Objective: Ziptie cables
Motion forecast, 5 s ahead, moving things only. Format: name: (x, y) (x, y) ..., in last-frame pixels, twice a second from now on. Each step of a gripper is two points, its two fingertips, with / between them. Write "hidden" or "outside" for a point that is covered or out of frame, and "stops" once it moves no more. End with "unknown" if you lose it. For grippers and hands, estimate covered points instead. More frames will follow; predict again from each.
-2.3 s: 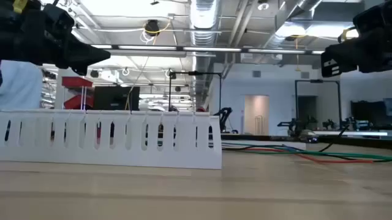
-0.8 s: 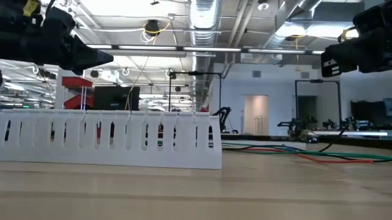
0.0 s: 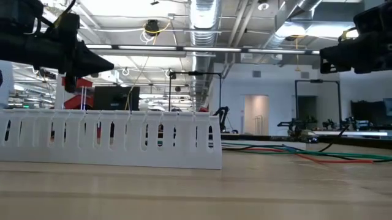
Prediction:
left gripper: (114, 67)/(113, 65) (115, 50)/(113, 48) (111, 10)/(110, 9) (165, 24)/(166, 22) (192, 49)/(195, 47) (172, 87)/(175, 85) (150, 117)/(153, 115) (144, 137)/(149, 135) (142, 142)/(148, 140) stops
right gripper: (320, 52)/(324, 50) (325, 10)/(328, 8) (331, 0)/(334, 0) (327, 26)/(330, 28) (336, 59)/(340, 61) (357, 84)/(363, 86) (362, 84)/(370, 87) (375, 90)/(380, 93) (391, 102)/(391, 104) outside outside

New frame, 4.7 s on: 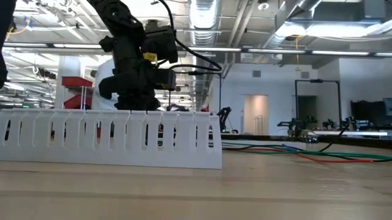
bundle of coloured cables: (288, 152) (288, 152) (286, 152) (284, 152) (282, 152) (242, 149) (203, 146) (171, 144) stops
left gripper: (142, 142)/(148, 140) (142, 142)/(147, 140) (138, 141)/(143, 139) (134, 140)/(138, 139) (129, 139)/(134, 138) (149, 121)/(155, 117) (169, 102)/(176, 95) (187, 86)/(193, 78) (191, 85)/(199, 77) (196, 83)/(204, 77) (198, 81)/(205, 75)
right gripper: outside outside outside outside (370, 98)/(380, 100) (361, 97)/(371, 99) (352, 96)/(361, 98) (346, 95)/(355, 97) (349, 93)/(358, 95) (353, 91)/(361, 94) (353, 89)/(362, 92)

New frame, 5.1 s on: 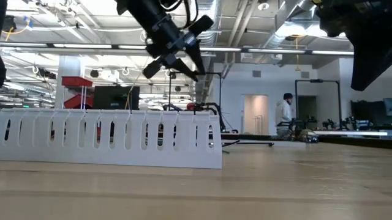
bundle of coloured cables: (171, 144) (171, 144) (171, 144) (171, 144) (171, 144) (171, 144) (171, 144) (170, 143) (168, 127) (168, 108) (168, 103)
black zip tie: (224, 144) (224, 144) (224, 144) (224, 144) (224, 144) (224, 144) (224, 144) (222, 144) (209, 124) (201, 102) (199, 97)
left gripper: (197, 81)/(205, 75) (212, 117)/(218, 114) (233, 99)/(238, 94) (211, 97)/(217, 93) (191, 103)/(197, 99) (182, 131)/(188, 126) (182, 139)/(188, 135) (179, 145)/(182, 142) (175, 125)/(178, 123) (174, 105)/(177, 103) (173, 100)/(176, 99)
right gripper: (352, 89)/(361, 91) (348, 86)/(357, 89) (355, 84)/(363, 87) (338, 97)/(346, 100) (327, 106)/(334, 109) (333, 103)/(341, 106) (328, 101)/(337, 105) (328, 101)/(336, 104) (299, 93)/(305, 96) (259, 86)/(266, 92) (242, 90)/(251, 98)

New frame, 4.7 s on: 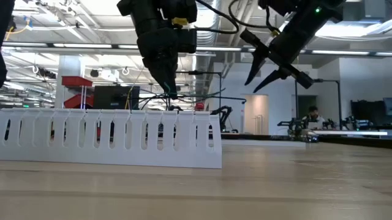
bundle of coloured cables: (168, 103) (168, 104) (168, 105) (170, 104) (171, 104) (172, 103) (173, 103) (173, 103) (179, 109) (183, 131) (183, 145)
black zip tie: (199, 96) (198, 97) (198, 99) (198, 98) (198, 98) (199, 97) (199, 96) (199, 96) (205, 100) (204, 72) (190, 38)
left gripper: (174, 100)/(177, 98) (173, 101)/(176, 99) (172, 102)/(175, 100) (174, 102)/(177, 100) (175, 101)/(178, 100) (178, 101)/(181, 99) (178, 100)/(181, 98) (178, 100)/(181, 98) (179, 95)/(185, 91) (184, 51)/(188, 41) (181, 22)/(182, 14)
right gripper: (245, 85)/(254, 93) (239, 94)/(249, 102) (234, 103)/(244, 111) (235, 101)/(245, 110) (236, 100)/(246, 108) (235, 99)/(243, 106) (237, 100)/(242, 105) (238, 101)/(242, 105) (244, 105)/(246, 107) (234, 94)/(236, 96) (212, 60)/(213, 62)

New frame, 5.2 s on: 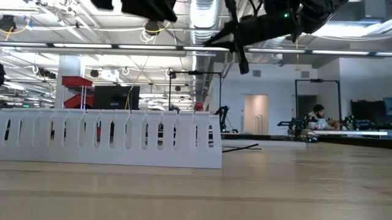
black zip tie: (184, 29) (183, 29) (185, 16) (189, 12) (189, 12) (189, 13) (187, 12) (187, 16) (187, 17) (190, 22) (193, 28)
left gripper: (176, 21)/(177, 15) (175, 35)/(185, 28) (175, 15)/(185, 8) (182, 6)/(190, 2) (185, 4)/(190, 0) (188, 9)/(191, 0) (188, 17)/(195, 5) (197, 28)/(203, 15) (194, 21)/(197, 13) (194, 12)/(196, 8) (198, 3)/(199, 1)
right gripper: (203, 44)/(204, 46) (199, 35)/(200, 38) (198, 30)/(199, 33) (198, 29)/(199, 33) (198, 28)/(199, 32) (198, 25)/(199, 29) (198, 24)/(199, 28) (198, 24)/(199, 28) (198, 24)/(199, 28) (201, 36)/(202, 40) (206, 55)/(206, 59)

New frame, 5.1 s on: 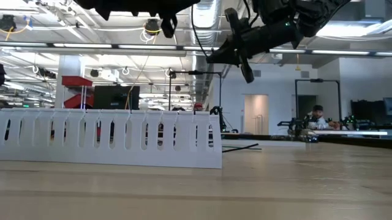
black zip tie: (194, 29) (195, 15) (194, 18) (192, 10) (192, 9) (192, 8) (192, 7) (193, 6) stops
right gripper: (206, 59)/(207, 62) (200, 35)/(202, 38) (195, 14)/(196, 18) (192, 0)/(193, 0) stops

